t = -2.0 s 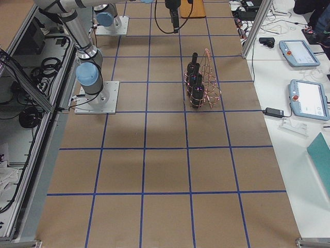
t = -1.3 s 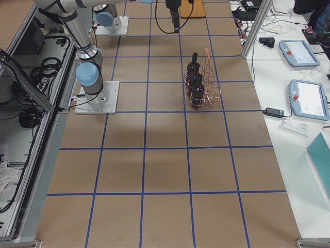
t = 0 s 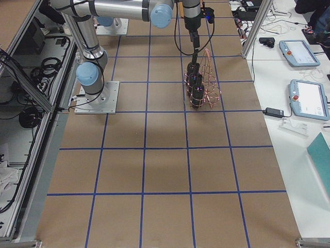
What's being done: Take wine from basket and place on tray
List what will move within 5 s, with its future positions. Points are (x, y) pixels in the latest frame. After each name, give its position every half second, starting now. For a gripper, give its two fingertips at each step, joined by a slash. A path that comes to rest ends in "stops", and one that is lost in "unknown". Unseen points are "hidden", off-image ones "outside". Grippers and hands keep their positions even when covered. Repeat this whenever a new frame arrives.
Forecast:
robot's right gripper: (193, 41)/(196, 51) (195, 50)/(199, 60) (195, 58)/(198, 68) (194, 63)/(197, 73) (193, 65)/(196, 74) (193, 67)/(197, 76) (193, 66)/(197, 75) (193, 68)/(196, 74) (193, 68)/(196, 74) stops

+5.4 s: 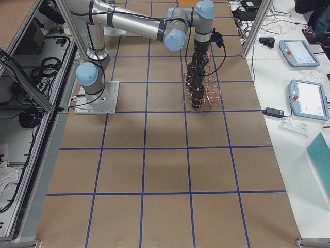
dark wine bottle: (197, 77) (197, 78) (197, 80) (196, 81) (196, 81) (196, 82) (195, 82) (195, 81) (196, 79) (197, 77) (188, 67)
robot's right gripper: (199, 65)/(201, 69) (200, 65)/(202, 68) (200, 67)/(201, 71) (199, 69)/(201, 73) (198, 67)/(201, 75) (197, 67)/(201, 75) (196, 70)/(198, 74) (194, 70)/(196, 74) (195, 70)/(197, 74) (197, 66)/(199, 70) (190, 53)/(192, 57)

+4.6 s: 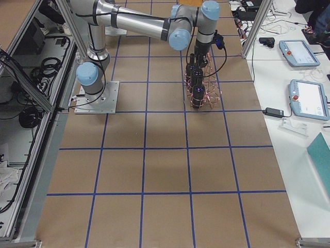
dark wine bottle: (197, 76) (186, 65) (179, 52) (175, 40) (174, 35) (172, 30) (172, 28) stops
robot's right gripper: (197, 64)/(199, 68) (187, 51)/(189, 55) (177, 39)/(178, 43) (175, 24)/(175, 27) (175, 18)/(175, 21) (171, 17)/(171, 20) (167, 16)/(168, 19) (168, 15)/(169, 18) (170, 17)/(170, 20) (171, 15)/(171, 19) (171, 7)/(170, 15)

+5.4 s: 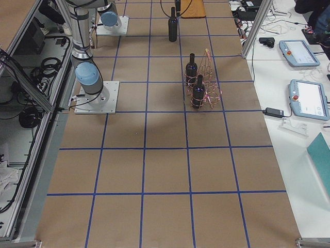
robot's left gripper: outside outside outside/(172, 6) (174, 6)/(176, 13) (172, 9)/(174, 16) (170, 11)/(172, 17) (170, 13)/(172, 16) (171, 12)/(172, 15) outside/(177, 2) outside outside
robot's right gripper: (177, 8)/(178, 16) (191, 26)/(194, 35) (187, 37)/(189, 46) (185, 35)/(188, 44) (183, 32)/(186, 41) (183, 29)/(186, 38) (183, 28)/(186, 38) (184, 29)/(185, 40) (183, 30)/(184, 40) (182, 29)/(183, 40) (179, 29)/(181, 40)

